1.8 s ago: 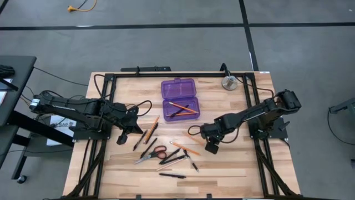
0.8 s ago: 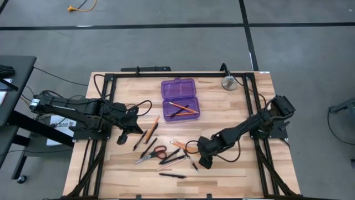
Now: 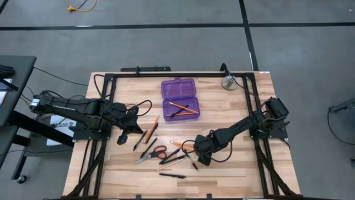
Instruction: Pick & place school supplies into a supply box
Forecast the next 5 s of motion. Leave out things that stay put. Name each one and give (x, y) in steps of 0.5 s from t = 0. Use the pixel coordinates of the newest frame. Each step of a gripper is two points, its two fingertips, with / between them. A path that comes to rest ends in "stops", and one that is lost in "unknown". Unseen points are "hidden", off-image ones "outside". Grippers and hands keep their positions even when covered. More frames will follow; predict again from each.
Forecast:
orange pencil: (188, 146) (191, 143) (191, 138) (192, 133) (188, 122) (181, 111) stops
robot's left gripper: (143, 133)/(143, 133) (143, 133)/(143, 133) (143, 133)/(143, 133) (143, 133)/(143, 133) (143, 133)/(143, 133) (143, 133)/(143, 133) (143, 133)/(143, 133) (143, 133)/(143, 133) (143, 123)/(143, 123) (136, 125)/(136, 126) (136, 133)/(137, 135)
robot's right gripper: (205, 151)/(206, 147) (207, 145)/(207, 145) (207, 140)/(207, 140) (205, 136)/(205, 136) (199, 119)/(199, 119) (195, 112)/(195, 112) (194, 113)/(195, 111) (199, 113)/(200, 110) (204, 104)/(204, 101) (205, 102)/(206, 100) (206, 112)/(206, 110)

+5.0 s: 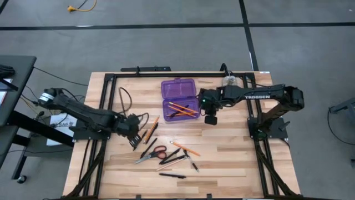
black pen: (140, 140) hidden hidden hidden hidden hidden hidden hidden hidden (153, 119) (161, 108)
robot's left gripper: (136, 133)/(137, 135) (138, 138)/(140, 140) (140, 144)/(142, 146) (136, 142)/(139, 145) (136, 142)/(139, 144) (136, 141)/(139, 144) (136, 143)/(138, 146) (138, 143)/(138, 144) (139, 135)/(139, 136) (144, 127)/(145, 128) (159, 110)/(160, 111)
robot's right gripper: (206, 112)/(206, 110) (206, 118)/(206, 116) (206, 121)/(206, 118) (206, 121)/(206, 118) (206, 121)/(206, 118) (206, 121)/(206, 118) (205, 121)/(205, 118) (204, 121)/(204, 118) (205, 121)/(204, 118) (206, 121)/(206, 118) (210, 121)/(210, 118)

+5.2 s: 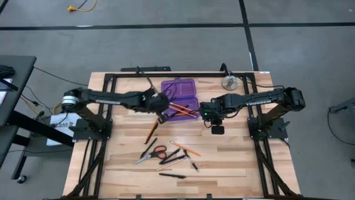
black pen: (166, 101) (175, 103) (175, 107) stops
robot's left gripper: (165, 106)/(165, 106) (173, 104)/(173, 105) (173, 105)/(174, 109) (161, 110)/(163, 115) (153, 119)/(156, 122) (155, 124)/(158, 127) (155, 124)/(158, 128) (155, 126)/(158, 129) (154, 125)/(157, 129) (153, 124)/(155, 128) (153, 121)/(156, 125)
robot's right gripper: (213, 121)/(213, 119) (215, 122)/(215, 119) (214, 121)/(214, 119) (216, 124)/(216, 122) (211, 132)/(211, 129) (212, 136)/(212, 133) stops

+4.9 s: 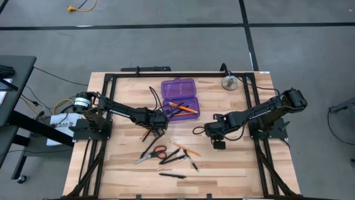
black pen: (150, 132) (150, 132) (151, 132) (151, 132) (151, 132) (152, 133) (155, 134) (160, 134) (165, 135) stops
robot's left gripper: (153, 122)/(156, 125) (154, 123)/(157, 127) (155, 125)/(157, 129) (153, 126)/(155, 130) (153, 126)/(155, 130) (157, 129)/(157, 130) (159, 132)/(160, 132) (164, 130)/(164, 130) (169, 124)/(169, 124) (173, 122)/(173, 122) (175, 129)/(175, 131)

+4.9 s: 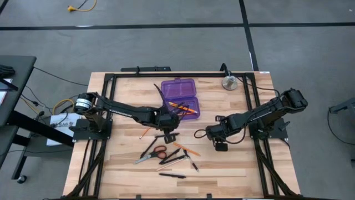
robot's left gripper: (174, 128)/(174, 128) (175, 130)/(176, 134) (175, 130)/(176, 134) (176, 131)/(176, 136) (175, 131)/(176, 135) (173, 133)/(174, 137) (174, 135)/(174, 136) (177, 132)/(177, 133) (179, 130)/(179, 130) (179, 131)/(179, 131) (179, 129)/(180, 135)

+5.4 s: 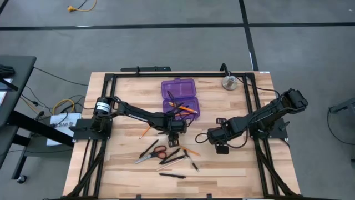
black pen: (170, 132) (171, 134) (171, 134) (171, 133) hidden (179, 105) (178, 106) stops
robot's left gripper: (176, 131)/(177, 136) (176, 135)/(176, 135) (178, 133)/(178, 134) (178, 131)/(178, 132) (180, 126)/(180, 126) (187, 109)/(187, 109) (187, 103)/(188, 107) (173, 113)/(175, 118) (163, 121)/(165, 126) (146, 128)/(149, 132) (141, 132)/(144, 136)

